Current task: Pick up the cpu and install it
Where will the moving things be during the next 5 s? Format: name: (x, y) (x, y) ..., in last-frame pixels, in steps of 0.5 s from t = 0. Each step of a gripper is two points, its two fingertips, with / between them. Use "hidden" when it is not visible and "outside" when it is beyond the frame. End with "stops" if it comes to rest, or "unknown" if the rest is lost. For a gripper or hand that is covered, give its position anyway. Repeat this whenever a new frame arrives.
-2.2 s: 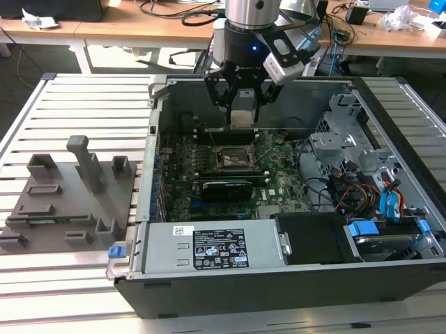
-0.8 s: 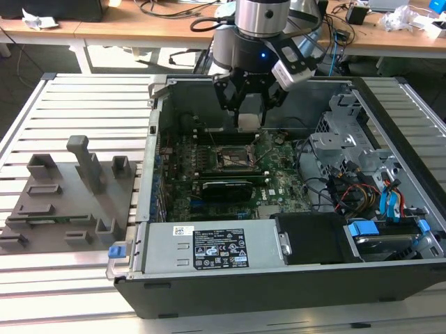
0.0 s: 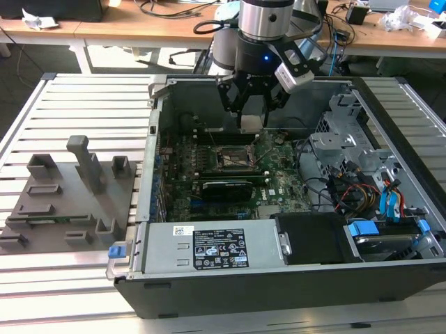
silver square CPU: (252, 124) (253, 125) (253, 125) (249, 125) (242, 125) (239, 127) stops
gripper: (259, 134)/(237, 135) (260, 134)/(239, 136) (259, 134)/(238, 135) (257, 134)/(236, 135) (249, 134)/(228, 136) (247, 136)/(226, 137) stops

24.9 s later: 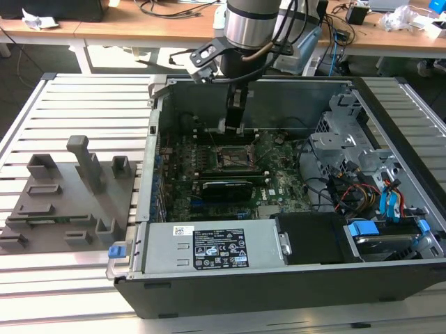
silver square CPU: (231, 127) (231, 127) (231, 128) (231, 128) (231, 129) (231, 130) (232, 131) (232, 133) (232, 135) stops
gripper: (228, 144)/(230, 129) (230, 145)/(229, 130) (232, 145)/(228, 131) (232, 145)/(228, 131) (232, 146)/(228, 131) (232, 147)/(228, 132) (232, 148)/(229, 134) (233, 150)/(229, 135) (233, 152)/(229, 137) stops

